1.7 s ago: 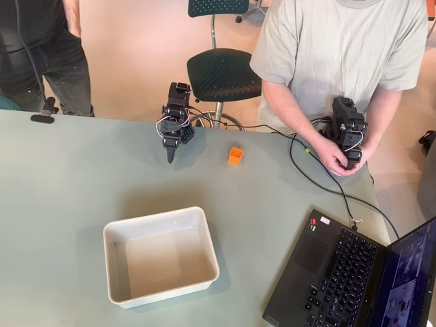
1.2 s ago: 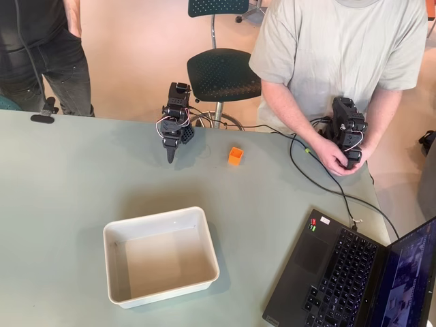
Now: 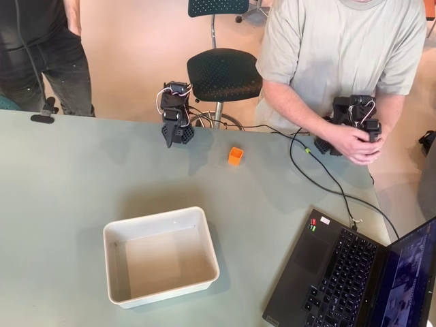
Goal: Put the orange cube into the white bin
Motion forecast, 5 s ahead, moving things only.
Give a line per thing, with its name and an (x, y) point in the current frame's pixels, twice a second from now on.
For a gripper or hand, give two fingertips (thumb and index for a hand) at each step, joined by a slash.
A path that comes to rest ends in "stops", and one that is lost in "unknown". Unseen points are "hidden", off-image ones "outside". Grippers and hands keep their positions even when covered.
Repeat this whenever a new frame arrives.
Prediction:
orange cube: (235, 156) (235, 156) (235, 156) (235, 156) (235, 156) (235, 156) (235, 156) (235, 157) (231, 161) (213, 172) (174, 189)
black robot gripper: (169, 148)/(170, 146) (209, 144)/(208, 143) (233, 136)/(230, 135) (241, 137)/(231, 135) (244, 147)/(229, 143) (245, 156)/(230, 152) (246, 158)/(231, 153) (245, 158)/(231, 154) (240, 163)/(228, 158) (219, 176)/(212, 170) (175, 194)/(174, 188)
hand on the left: (368, 137)/(380, 144) (400, 140)/(409, 145) (412, 136)/(419, 139) (410, 139)/(418, 141) (411, 148)/(417, 150) (412, 155)/(417, 157) (412, 157)/(418, 160) (410, 158)/(414, 162) (406, 166)/(410, 172) (389, 179)/(395, 187) (364, 191)/(373, 202)
hand on the right: (378, 139)/(364, 153) (383, 138)/(375, 145) (388, 134)/(377, 136) (386, 136)/(372, 137) (385, 143)/(371, 142) (388, 148)/(373, 146) (390, 149)/(373, 147) (390, 150)/(373, 148) (388, 156)/(372, 154) (377, 166)/(364, 164) (365, 178)/(355, 175)

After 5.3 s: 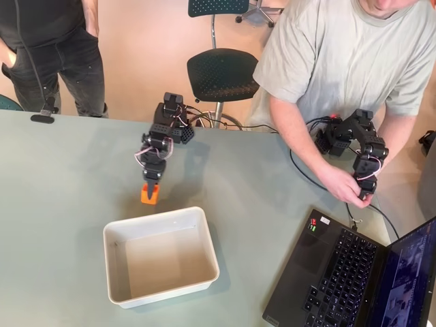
orange cube: (150, 194) (138, 190) (139, 209) (143, 222) (149, 227) (159, 254) (161, 260) stops
black robot gripper: (149, 199)/(151, 192) (138, 193)/(140, 189) (139, 211)/(141, 206) (144, 223)/(145, 218) (150, 228)/(151, 223) (150, 228)/(153, 224) (160, 194)/(162, 191) (172, 153)/(173, 151) (180, 134)/(180, 131) (179, 151)/(179, 149) (178, 165)/(178, 163)
hand on the left: (358, 190)/(369, 201) (372, 187)/(382, 200) (383, 203)/(395, 214) (386, 212)/(400, 221) (387, 215)/(402, 224) (390, 212)/(405, 222) (391, 180)/(405, 189) (392, 141)/(404, 149) (384, 126)/(395, 134) (365, 149)/(376, 156) (355, 162)/(366, 170)
hand on the right: (368, 183)/(356, 178) (384, 192)/(371, 189) (394, 208)/(379, 213) (395, 218)/(380, 234) (396, 220)/(379, 239) (397, 217)/(381, 234) (398, 183)/(383, 198) (399, 143)/(384, 155) (390, 125)/(377, 135) (373, 146)/(359, 154) (366, 162)/(350, 169)

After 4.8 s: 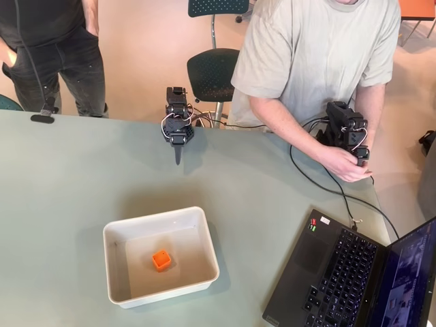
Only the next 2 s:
hand on the left: (356, 161)/(367, 169) (353, 163)/(363, 171) (333, 156)/(343, 165) (310, 136)/(315, 145) (283, 140)/(278, 150)
hand on the right: (367, 162)/(352, 168) (364, 162)/(349, 170) (361, 164)/(341, 169) (361, 163)/(339, 172) (372, 132)/(363, 142)

